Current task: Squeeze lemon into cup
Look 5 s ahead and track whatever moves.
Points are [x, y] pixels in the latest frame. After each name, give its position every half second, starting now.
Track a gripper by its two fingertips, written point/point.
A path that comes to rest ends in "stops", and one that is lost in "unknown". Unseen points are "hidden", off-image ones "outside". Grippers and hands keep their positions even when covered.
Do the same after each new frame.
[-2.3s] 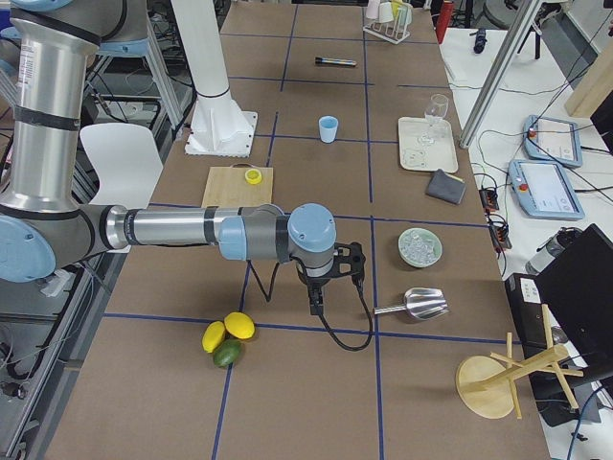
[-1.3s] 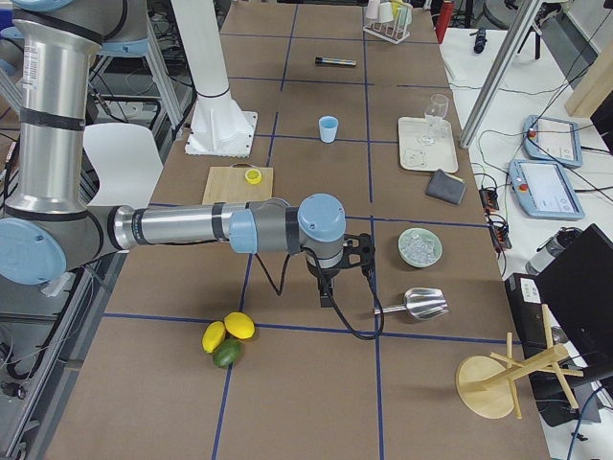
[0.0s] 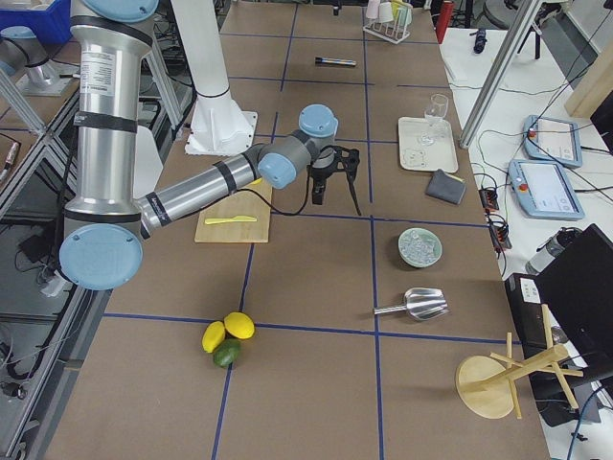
yellow lemon half: [253, 176] [253, 176] [253, 176] [253, 176] [253, 176] [254, 176] [254, 176] [255, 176] [255, 176] [255, 172] [260, 160]
robot's right gripper: [324, 177]/[319, 202] [295, 156]/[289, 177] [276, 153]/[272, 173] [268, 157]/[264, 175] [262, 161]/[259, 179] [260, 165]/[256, 182] [258, 167]/[255, 184] [258, 169]/[254, 186] [258, 172]/[255, 184] [257, 168]/[255, 180] [260, 159]/[257, 171]

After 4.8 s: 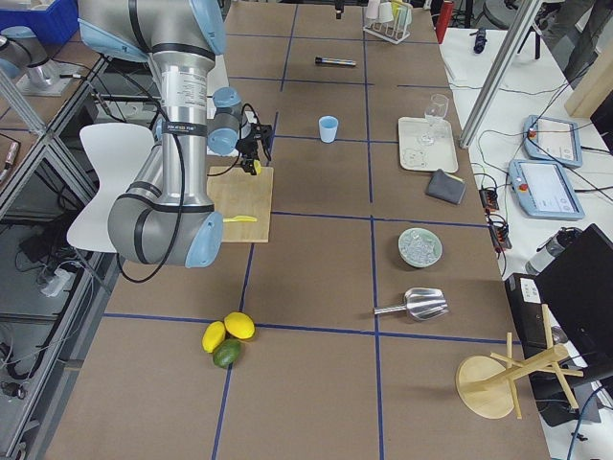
yellow lemon half: [254, 168] [270, 148] [287, 128] [304, 111] [326, 109] [329, 111] [333, 113] hidden hidden hidden hidden
robot's left gripper: [340, 13]/[338, 19] [340, 13]/[338, 19] [340, 13]/[338, 19] [340, 13]/[338, 19] [340, 13]/[338, 19] [340, 13]/[338, 19] [340, 13]/[338, 19] [340, 13]/[338, 19] [340, 13]/[338, 19] [339, 17]/[337, 23] [336, 31]/[333, 39]
robot's right gripper: [257, 163]/[254, 175] [268, 152]/[265, 163] [286, 129]/[283, 139] [306, 107]/[303, 116] [328, 108]/[326, 114] [335, 110]/[332, 116] [336, 113]/[333, 118] [337, 110]/[332, 119] [337, 106]/[331, 119] [337, 104]/[330, 119] [328, 123]/[325, 139]

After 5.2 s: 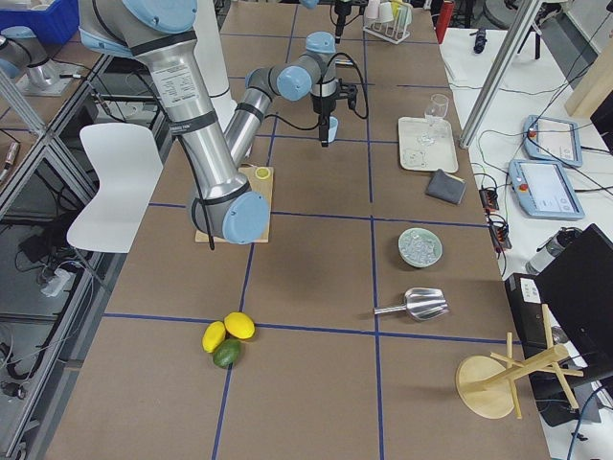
metal muddler with black tip: [335, 62] [335, 62] [335, 62] [335, 62] [335, 62] [336, 61] [343, 53] [357, 39] [359, 44] [360, 52] [361, 59]
robot's left gripper: [339, 35]/[337, 43] [350, 42]/[348, 52] [353, 48]/[351, 58] [351, 52]/[349, 62] [348, 56]/[346, 65] [347, 61]/[346, 65] [354, 55]/[353, 58] [371, 32]/[369, 36] [370, 50]/[367, 54] [373, 49]/[371, 52] [371, 44]/[368, 46]
robot's right gripper: [326, 130]/[325, 147] [330, 156]/[332, 176] [336, 172]/[340, 196] [337, 173]/[341, 197] [338, 173]/[341, 197] [338, 172]/[342, 197] [339, 173]/[342, 198] [336, 183]/[338, 208] [335, 198]/[336, 224] [340, 223]/[342, 251] [342, 239]/[342, 268]

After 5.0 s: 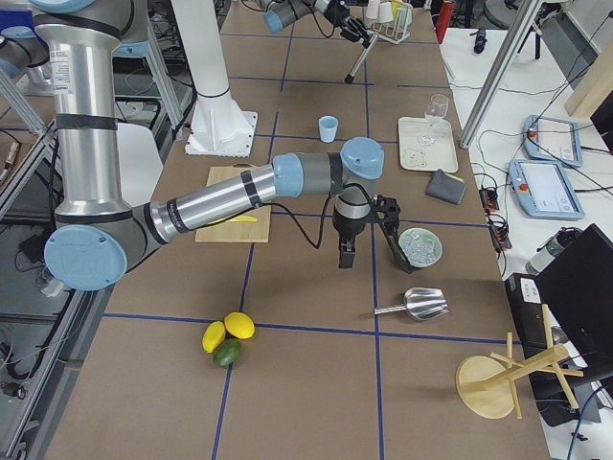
metal muddler with black tip: [361, 58] [355, 69] [349, 79] [343, 89] [341, 97] [338, 105] [336, 112] [337, 101] [338, 90] [344, 78] [344, 66]
robot's left gripper: [372, 44]/[369, 47] [360, 45]/[357, 47] [355, 64]/[352, 66] [351, 75]/[348, 78] [348, 83]/[345, 86] [347, 92]/[345, 95] [344, 99]/[341, 102] [343, 94]/[340, 97] [344, 78]/[341, 81] [354, 60]/[350, 63] [356, 56]/[351, 58]
robot's right gripper: [342, 237]/[342, 266] [341, 255]/[340, 287] [341, 264]/[340, 298] stops

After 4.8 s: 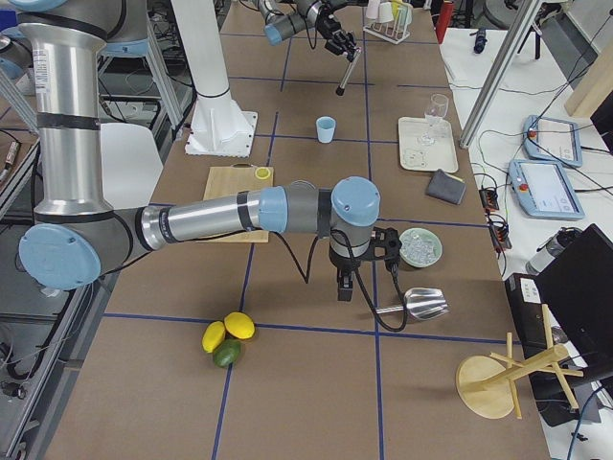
metal muddler with black tip: [349, 71] [336, 57] [332, 51] [329, 51] [328, 57] [329, 60] [330, 63] [330, 65] stops
robot's left gripper: [358, 58]/[353, 61] [351, 49]/[347, 50] [346, 45]/[344, 46] [342, 49]/[341, 53] [340, 58]/[339, 62] [340, 60]/[340, 65] [342, 62]/[342, 67] [344, 65]/[343, 70] [345, 62]/[343, 73] [353, 50]/[351, 65] [363, 22]/[362, 36]
robot's right gripper: [343, 260]/[343, 294] [342, 260]/[342, 294] [343, 260]/[343, 294] [342, 257]/[343, 290] [342, 252]/[342, 286] [342, 246]/[344, 279] stops

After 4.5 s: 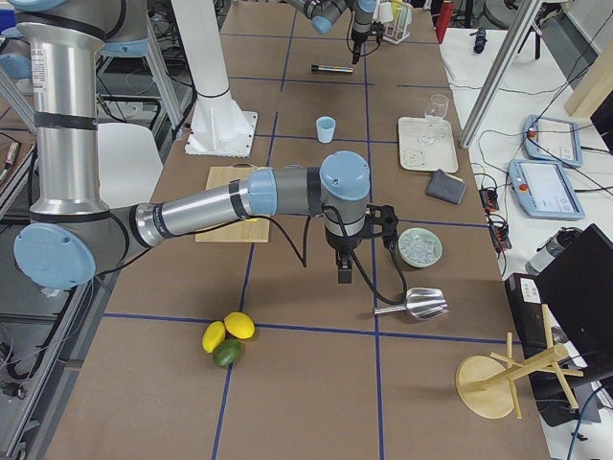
robot's left gripper: [354, 49]/[352, 64] [364, 20]/[363, 34] outside outside outside outside stops
robot's right gripper: [343, 245]/[344, 278] [342, 245]/[343, 278] [339, 245]/[340, 279] [338, 246]/[339, 279] [337, 248]/[338, 281] [332, 251]/[332, 285] [330, 255]/[329, 288] stops

